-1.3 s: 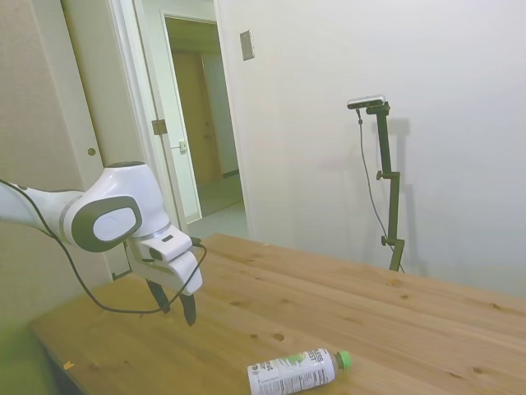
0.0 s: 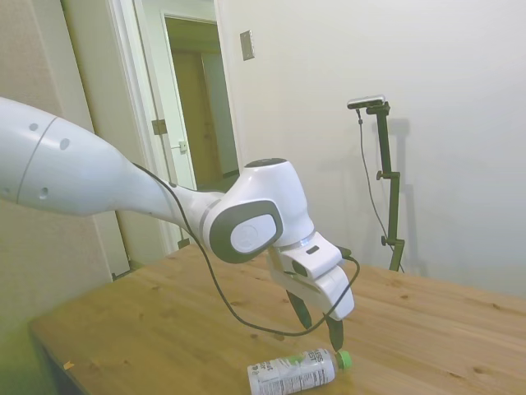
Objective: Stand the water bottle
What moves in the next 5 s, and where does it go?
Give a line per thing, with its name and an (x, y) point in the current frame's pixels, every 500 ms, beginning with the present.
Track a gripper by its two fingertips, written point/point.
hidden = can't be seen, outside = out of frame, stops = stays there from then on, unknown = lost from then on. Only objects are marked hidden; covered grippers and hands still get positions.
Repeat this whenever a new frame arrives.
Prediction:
white water bottle with green cap: (296, 372) (296, 372) (296, 372) (296, 372) (296, 372) (288, 374) (272, 354) (253, 313) (247, 280) (293, 253) (309, 253)
gripper: (333, 343)/(306, 324) (351, 368)/(323, 346) (357, 381)/(329, 358) (355, 383)/(327, 359) (350, 382)/(326, 360) (339, 375)/(325, 362) (317, 353)/(310, 347) (295, 277)/(290, 272) (277, 253)/(274, 249) (311, 225)/(308, 223) (327, 224)/(324, 221)

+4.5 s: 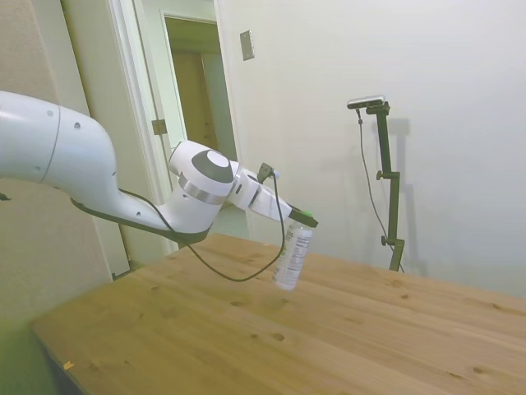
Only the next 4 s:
white water bottle with green cap: (293, 253) (309, 253) (323, 253) (330, 258) (330, 262) (326, 264) stops
gripper: (311, 225)/(308, 223) (327, 224)/(324, 221) (334, 225)/(332, 222) (339, 230)/(337, 227) (340, 233)/(338, 230) (342, 238)/(338, 233) (331, 235)/(325, 226) (297, 233)/(287, 225) (244, 257)/(230, 248)

